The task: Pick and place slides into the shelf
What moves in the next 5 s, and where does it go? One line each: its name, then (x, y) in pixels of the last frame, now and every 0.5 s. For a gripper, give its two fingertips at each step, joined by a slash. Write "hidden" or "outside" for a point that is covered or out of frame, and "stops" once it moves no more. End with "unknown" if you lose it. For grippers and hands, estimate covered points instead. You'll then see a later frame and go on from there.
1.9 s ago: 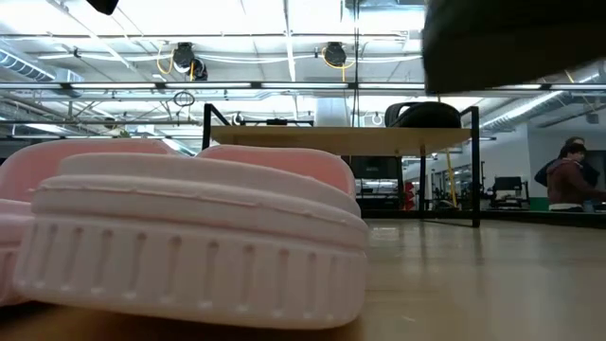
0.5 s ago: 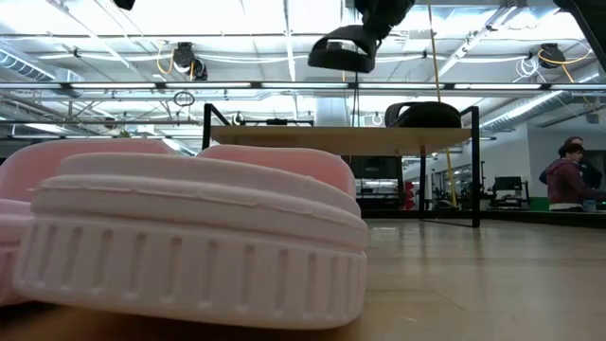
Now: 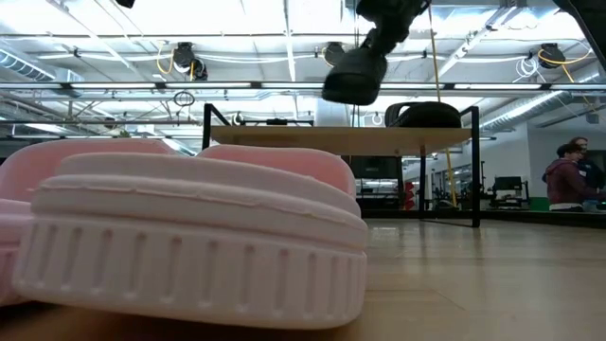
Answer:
black slide sandal: (355, 77) (343, 73) (343, 75) (343, 78) (346, 72) (366, 93) (368, 90) (363, 101) (359, 104) stops
robot's right gripper: (370, 52)/(370, 52) (369, 55)/(369, 55) (361, 86)/(361, 86) (366, 54)/(366, 54) (364, 42)/(364, 42) (390, 67)/(390, 67) (387, 65)/(387, 65) (380, 81)/(380, 81) (379, 85)/(379, 85) (372, 87)/(371, 88) (374, 100)/(374, 101)

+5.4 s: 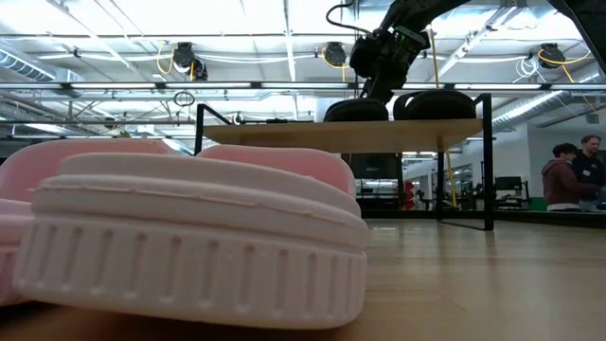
robot's right gripper: (372, 99)/(369, 104) (371, 99)/(367, 109) (373, 88)/(367, 100) (364, 89)/(360, 96) (365, 11)/(359, 22) (392, 20)/(385, 23) (364, 24)/(366, 21) (339, 57)/(344, 47) (354, 64)/(360, 55) (361, 75)/(367, 65) (360, 80)/(367, 72)

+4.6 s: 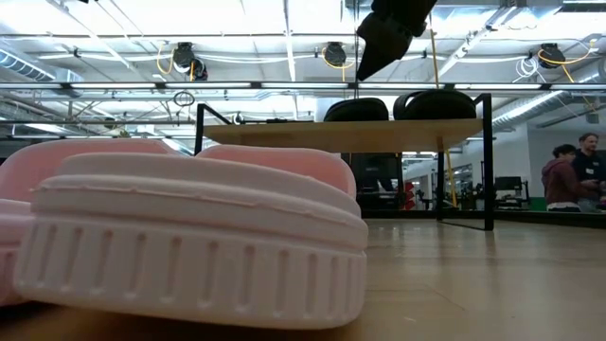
robot's right gripper: (361, 75)/(367, 66) (360, 82)/(367, 73) (366, 92)/(372, 83) (369, 99)/(375, 89) (368, 96)/(374, 85) (369, 96)/(373, 89) (370, 99)/(372, 96) (371, 99)/(371, 98) (371, 98)/(371, 98) (372, 107)/(372, 107) (370, 108)/(370, 108)

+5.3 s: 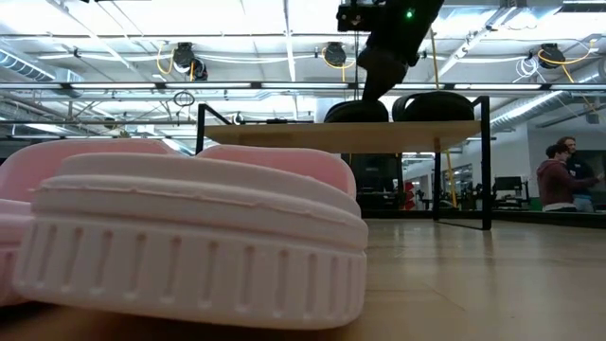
robot's right gripper: (366, 100)/(366, 100) (369, 84)/(371, 82) (369, 86)/(372, 84) (356, 77)/(358, 79) (363, 46)/(365, 45) (370, 69)/(370, 69) (374, 74)/(374, 74) (372, 71)/(372, 70) (374, 75)/(374, 67) (368, 89)/(367, 79) (366, 94)/(366, 84)

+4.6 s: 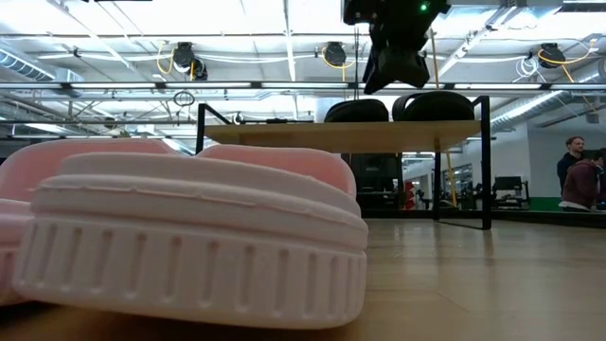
robot's right gripper: (367, 91)/(366, 80) (366, 95)/(366, 84) (365, 97)/(365, 86) (362, 111)/(362, 99) (361, 99)/(361, 87) (362, 102)/(363, 91) (361, 101)/(361, 100) (362, 99)/(362, 98) stops

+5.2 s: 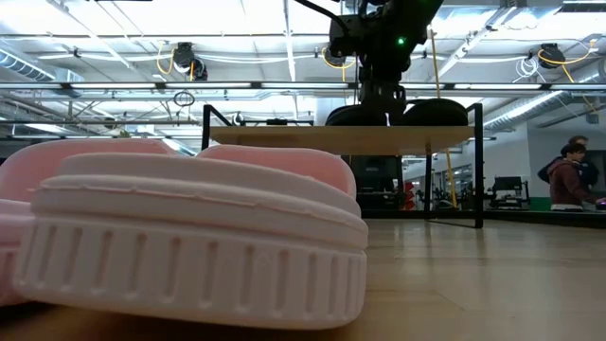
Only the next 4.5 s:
black slide sandal: (357, 117) (357, 117) (357, 117) (357, 117) (357, 117) (360, 117) (361, 113) (357, 108) (364, 106) (369, 106)
robot's right gripper: (364, 94)/(364, 94) (364, 86)/(364, 86) (364, 97)/(365, 84) (363, 101)/(365, 89) (369, 109)/(371, 97) (370, 111)/(373, 101) (371, 101)/(371, 101) (368, 91)/(368, 91) (377, 90)/(377, 89) (382, 93)/(382, 93)

